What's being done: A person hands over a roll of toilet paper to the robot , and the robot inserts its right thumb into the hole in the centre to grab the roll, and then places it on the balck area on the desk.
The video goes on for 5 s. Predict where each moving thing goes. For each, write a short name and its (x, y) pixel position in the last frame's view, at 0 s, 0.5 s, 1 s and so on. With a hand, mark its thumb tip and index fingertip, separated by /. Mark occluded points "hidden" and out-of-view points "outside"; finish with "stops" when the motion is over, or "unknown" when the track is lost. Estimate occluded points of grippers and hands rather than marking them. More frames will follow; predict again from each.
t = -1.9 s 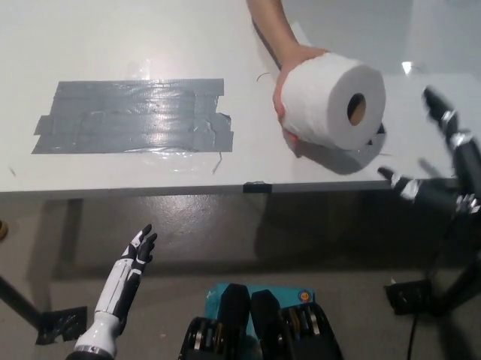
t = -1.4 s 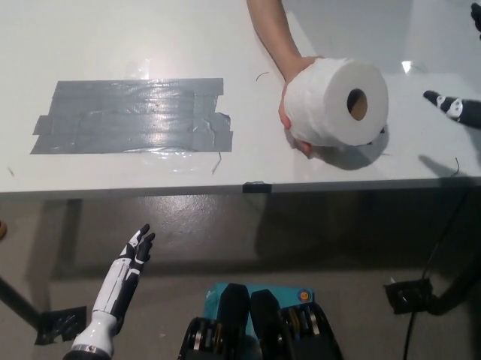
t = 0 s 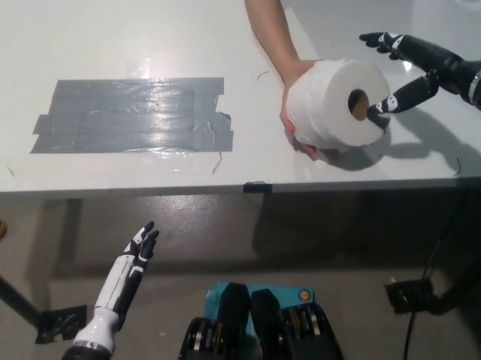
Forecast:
white toilet paper roll: (338, 104) (334, 105) (341, 98) (346, 93) (345, 92) (342, 92) (343, 94) (348, 92) (351, 87) (351, 85) (350, 91)
left robot hand: (154, 239)/(153, 222) (156, 238)/(153, 221) (157, 238)/(155, 220) (158, 233)/(156, 216) (158, 231)/(156, 213) (158, 230)/(156, 212) (158, 229)/(156, 212) (160, 229)/(158, 211) (163, 227)/(161, 208) (170, 227)/(167, 205) (173, 220)/(170, 197)
right robot hand: (368, 111)/(360, 37) (362, 121)/(351, 44) (361, 101)/(353, 26) (360, 83)/(355, 4) (358, 79)/(356, 4) (360, 82)/(355, 12) (366, 96)/(358, 28) (367, 98)/(354, 35) (365, 90)/(346, 33) (360, 85)/(343, 35) (356, 90)/(341, 46)
human hand: (322, 61)/(337, 128) (318, 61)/(333, 129) (323, 56)/(339, 123) (324, 53)/(345, 119) (320, 53)/(343, 119) (315, 53)/(341, 120) (317, 54)/(342, 121) (322, 53)/(348, 120) (324, 49)/(352, 111) (323, 49)/(352, 109) (327, 49)/(353, 112)

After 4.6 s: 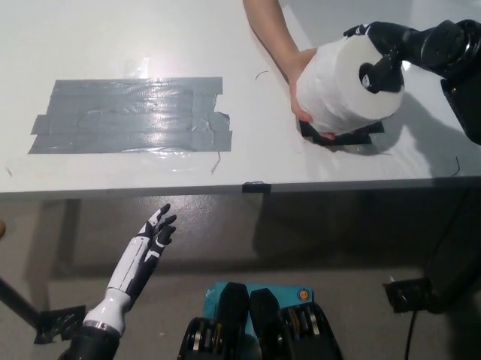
white toilet paper roll: (350, 85) (350, 92) (360, 84) (374, 50) (380, 32) (361, 55) (343, 79) (347, 81) (335, 74) (313, 64) (313, 64)
left robot hand: (172, 227)/(168, 205) (173, 218)/(171, 196) (173, 214)/(171, 192) (173, 216)/(172, 192) (174, 217)/(172, 194) (174, 217)/(172, 194) (174, 216)/(173, 193) (178, 217)/(175, 193) (184, 222)/(179, 196) (187, 223)/(182, 196) (187, 223)/(184, 197)
right robot hand: (359, 85)/(343, 35) (355, 92)/(340, 49) (366, 84)/(351, 45) (383, 50)/(369, 16) (390, 31)/(376, 0) (369, 57)/(361, 20) (350, 86)/(349, 42) (359, 86)/(361, 42) (367, 52)/(376, 22) (396, 4)/(419, 1) (407, 49)/(441, 15)
human hand: (322, 49)/(352, 109) (328, 48)/(354, 113) (320, 52)/(359, 112) (306, 49)/(359, 91) outside outside outside outside outside outside outside

